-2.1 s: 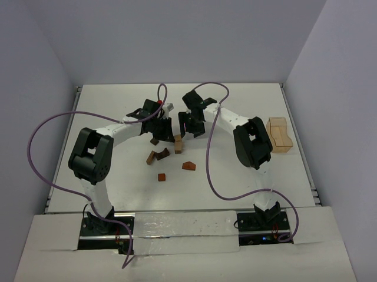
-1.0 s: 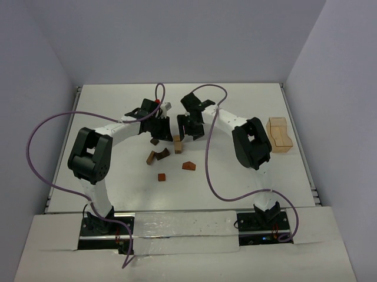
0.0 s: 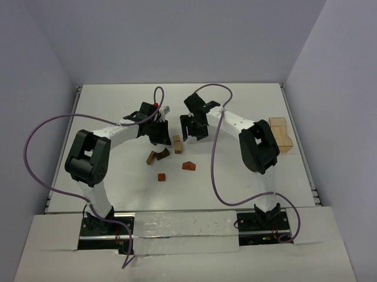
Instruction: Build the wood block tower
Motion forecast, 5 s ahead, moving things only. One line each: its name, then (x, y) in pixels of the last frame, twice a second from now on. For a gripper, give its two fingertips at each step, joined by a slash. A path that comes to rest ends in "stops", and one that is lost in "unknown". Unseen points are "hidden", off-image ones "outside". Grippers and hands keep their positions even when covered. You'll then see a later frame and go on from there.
robot's left gripper: (169, 143)/(171, 143) (169, 144)/(171, 144) (169, 144)/(171, 144) (169, 144)/(171, 144) (169, 144)/(171, 144) (169, 144)/(171, 144) (170, 144)/(172, 144) (163, 138)/(167, 139) (149, 134)/(153, 150) (154, 147)/(151, 165) (156, 150)/(151, 165)
robot's right gripper: (184, 141)/(197, 140) (183, 141)/(196, 140) (182, 141)/(195, 140) (182, 140)/(195, 139) (182, 140)/(195, 139) (182, 142)/(195, 140) (182, 143)/(195, 141) (182, 141)/(198, 139) (192, 128)/(210, 126) (201, 129)/(219, 128) (202, 130)/(219, 129)

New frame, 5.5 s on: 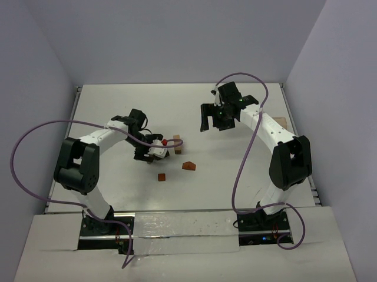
brown rectangular wood block: (151, 157) (151, 157) (150, 156) (153, 149) (155, 148) stops
robot's left gripper: (156, 148)/(150, 162) (155, 151)/(149, 162) (153, 150)/(149, 161) (157, 132)/(158, 145) (154, 137)/(156, 151) (153, 142)/(155, 157) stops
robot's right gripper: (202, 130)/(219, 129) (202, 131)/(219, 130) (201, 131)/(218, 130) (197, 120)/(211, 114) (179, 148)/(182, 127) (169, 160)/(168, 136) (159, 161)/(158, 138) (156, 164)/(155, 140) (156, 164)/(154, 141) (156, 162)/(155, 143) (157, 160)/(156, 144)

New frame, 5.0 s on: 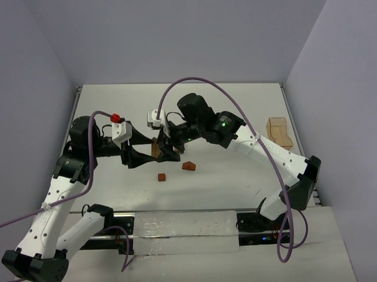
brown rectangular wood block: (156, 151) (176, 144) (177, 135) (176, 133) (177, 139) stops
robot's left gripper: (154, 142)/(156, 157) (149, 135)/(155, 155) (134, 129)/(143, 138) (126, 125)/(137, 132) (124, 123)/(135, 128) stops
robot's right gripper: (157, 160)/(156, 144) (175, 152)/(174, 137) (187, 143)/(185, 131) (183, 141)/(182, 130) (182, 145)/(180, 134) (181, 146)/(179, 135) (179, 146)/(177, 135) stops

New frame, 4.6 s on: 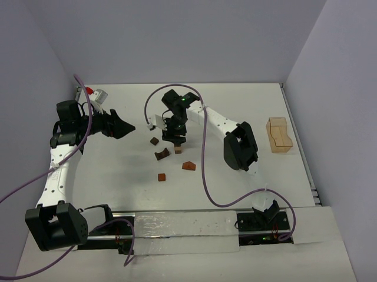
dark brown arch block: (162, 155) (162, 155) (162, 155) (162, 155) (162, 155) (162, 154) (157, 141) (144, 118) (135, 109) (137, 114) (138, 117)
robot's left gripper: (123, 121)/(135, 126) (123, 121)/(134, 126) (122, 121)/(134, 127) (145, 134)/(155, 144) (156, 149)/(164, 158) (158, 151)/(162, 156) (153, 143)/(157, 145) (145, 121)/(145, 123) (137, 109)/(134, 107) (140, 118)/(136, 117) (142, 120)/(138, 119)
robot's right gripper: (177, 146)/(175, 135) (177, 148)/(174, 132) (173, 144)/(172, 127) (182, 120)/(188, 100) (200, 125)/(210, 106) (201, 126)/(210, 107) (198, 118)/(209, 99) (168, 114)/(175, 88) (153, 129)/(158, 99) (145, 129)/(149, 99) (140, 136)/(142, 105)

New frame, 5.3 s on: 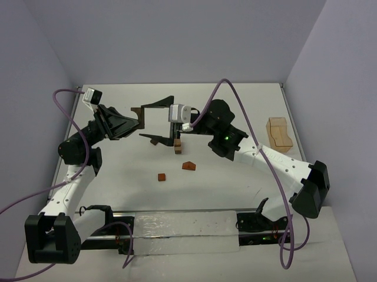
dark brown arch block: (138, 118) (157, 120) (176, 123) (204, 140) (203, 139) (199, 139) (196, 141) (194, 143) (192, 143) stops
robot's left gripper: (143, 121)/(138, 120) (147, 125)/(135, 123) (137, 109)/(143, 119) (129, 124)/(141, 131) (126, 127)/(138, 134) stops
robot's right gripper: (138, 133)/(140, 106) (138, 129)/(140, 107) (173, 130)/(175, 112) (206, 147)/(208, 134) (203, 143)/(203, 131) (199, 143)/(199, 131) (195, 144)/(196, 133) (193, 146)/(195, 135) (191, 150)/(193, 135) (191, 150)/(191, 134) (194, 151)/(190, 134)

